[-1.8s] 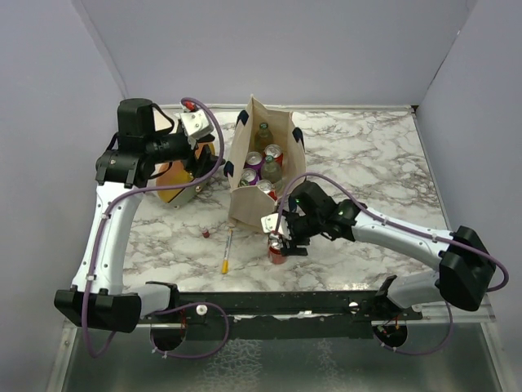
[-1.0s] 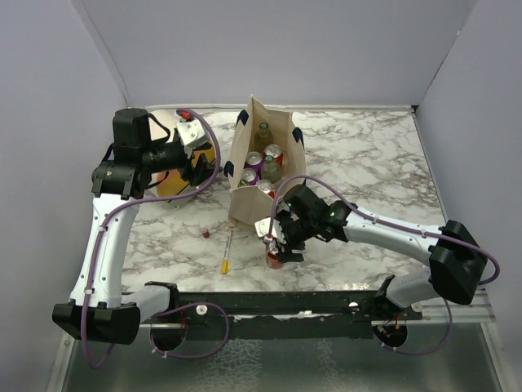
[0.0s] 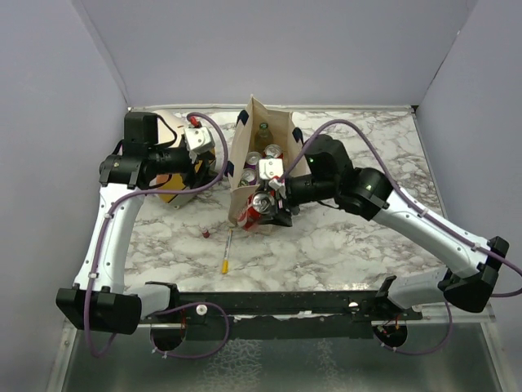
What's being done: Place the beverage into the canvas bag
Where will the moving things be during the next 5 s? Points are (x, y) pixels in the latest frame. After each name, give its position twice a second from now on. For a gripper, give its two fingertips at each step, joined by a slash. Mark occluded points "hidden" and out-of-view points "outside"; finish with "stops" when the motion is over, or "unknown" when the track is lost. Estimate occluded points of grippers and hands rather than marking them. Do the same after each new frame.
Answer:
red soda can: (255, 211) (266, 155) (268, 148) (267, 151) (261, 165) (260, 181) (261, 191) hidden hidden hidden hidden
robot's left gripper: (216, 157)/(223, 176) (219, 154)/(226, 173) (248, 178)/(248, 197) (251, 190)/(250, 195) (248, 204)/(248, 205) (248, 204)/(247, 205) (248, 204)/(247, 205) (247, 202)/(247, 203) (245, 203)/(245, 204) (244, 204)/(244, 205) (242, 208)/(242, 208)
robot's right gripper: (257, 220)/(255, 194) (266, 155)/(276, 134) (269, 149)/(280, 132) (266, 155)/(276, 138) (260, 174)/(265, 158) (258, 192)/(259, 178) (256, 199)/(257, 185) (255, 205)/(256, 190) (252, 211)/(255, 196) (251, 215)/(254, 198) (251, 216)/(252, 199)

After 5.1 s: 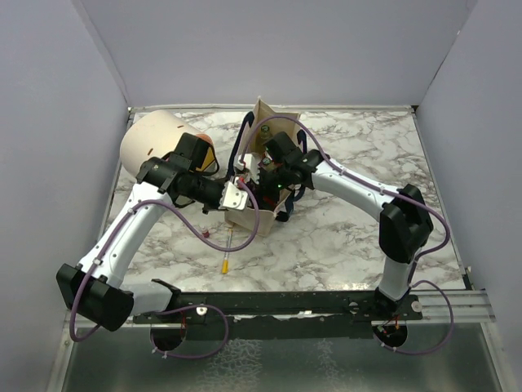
red soda can: hidden hidden hidden hidden hidden (263, 203) (263, 189) stops
robot's left gripper: (242, 208)/(242, 209) (242, 209)/(242, 210) (243, 208)/(242, 209) (243, 209)/(243, 210) (243, 209)/(243, 210) (245, 207)/(244, 208) (241, 191)/(241, 192) (239, 182)/(239, 183) (236, 180)/(236, 181) (234, 183)/(235, 185) (228, 157)/(232, 168)
robot's right gripper: (251, 216)/(252, 199) (251, 215)/(252, 199) (252, 215)/(253, 198) (252, 217)/(252, 199) (254, 204)/(255, 188) (263, 178)/(267, 161) (282, 146)/(291, 126) (287, 142)/(298, 122) (289, 144)/(301, 125) (290, 145)/(302, 125) (308, 132)/(327, 115)

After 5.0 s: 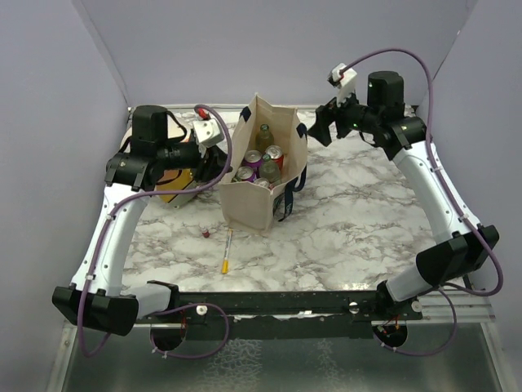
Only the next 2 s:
robot's left gripper: (228, 156)/(232, 167) (160, 108)/(194, 124) (138, 94)/(176, 105) (137, 111)/(175, 119) (124, 116)/(165, 121)
robot's right gripper: (309, 131)/(328, 114) (345, 115)/(376, 105) (355, 102)/(388, 91) (367, 126)/(403, 113) (370, 139)/(406, 126)

